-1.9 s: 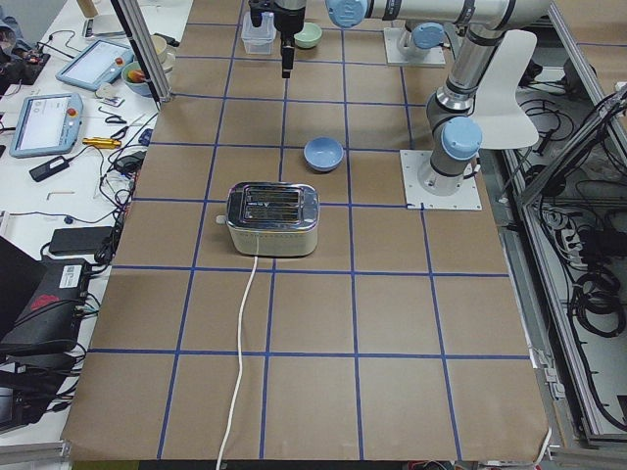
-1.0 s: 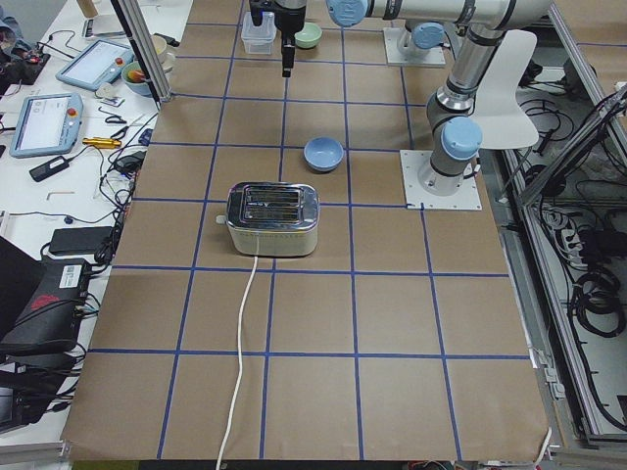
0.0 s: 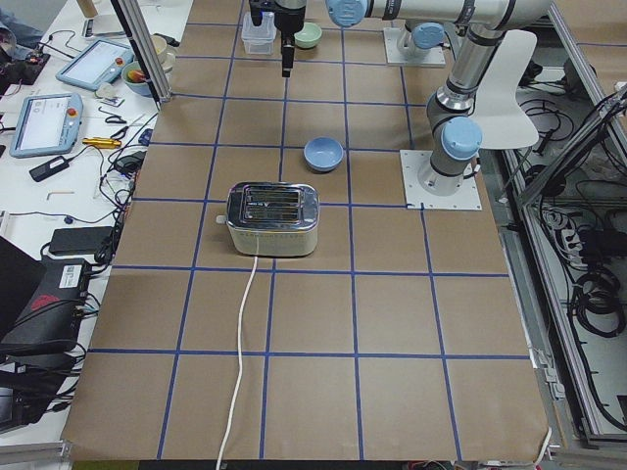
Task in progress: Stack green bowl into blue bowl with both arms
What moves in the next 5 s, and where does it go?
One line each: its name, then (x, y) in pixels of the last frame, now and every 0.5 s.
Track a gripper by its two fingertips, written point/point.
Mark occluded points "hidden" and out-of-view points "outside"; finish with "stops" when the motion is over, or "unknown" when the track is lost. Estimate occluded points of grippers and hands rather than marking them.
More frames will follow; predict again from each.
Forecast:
blue bowl: (323, 154) (323, 154) (323, 154) (323, 154) (323, 154) (323, 154) (323, 154) (309, 132) (296, 114) (289, 104) (282, 94)
right gripper: (286, 77)/(286, 72) (287, 80)/(287, 75) (300, 101)/(300, 96) (315, 126)/(314, 119) (322, 138)/(321, 132) (322, 140)/(321, 136) (322, 143)/(322, 140) (308, 123)/(308, 120) (296, 105)/(296, 101) (290, 94)/(290, 90) (284, 83)/(284, 80)

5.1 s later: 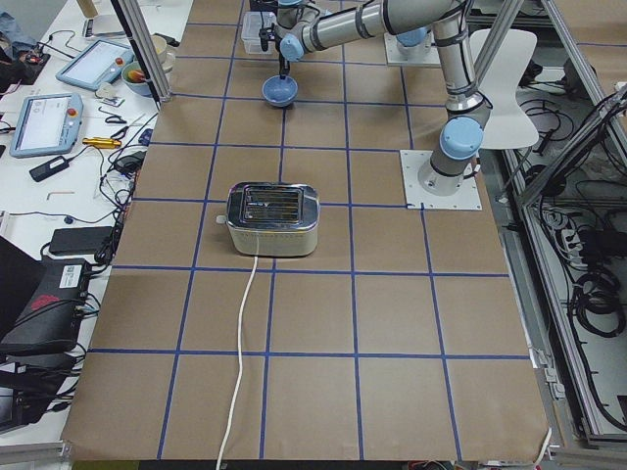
green bowl: hidden hidden hidden (295, 23) (290, 29) (285, 41) (285, 56) (284, 70) (283, 79) (282, 83) (280, 87)
right gripper: (282, 80)/(282, 76) (275, 80)/(275, 75) (273, 78)/(273, 72) (286, 71)/(286, 66) stops
left gripper: outside outside (304, 26)/(304, 23) (298, 20)/(298, 16) (290, 23)/(290, 20) (285, 34)/(285, 31) (285, 48)/(285, 45) (284, 62)/(284, 59) (283, 67)/(283, 63) (282, 65)/(282, 61) (280, 64)/(280, 59)

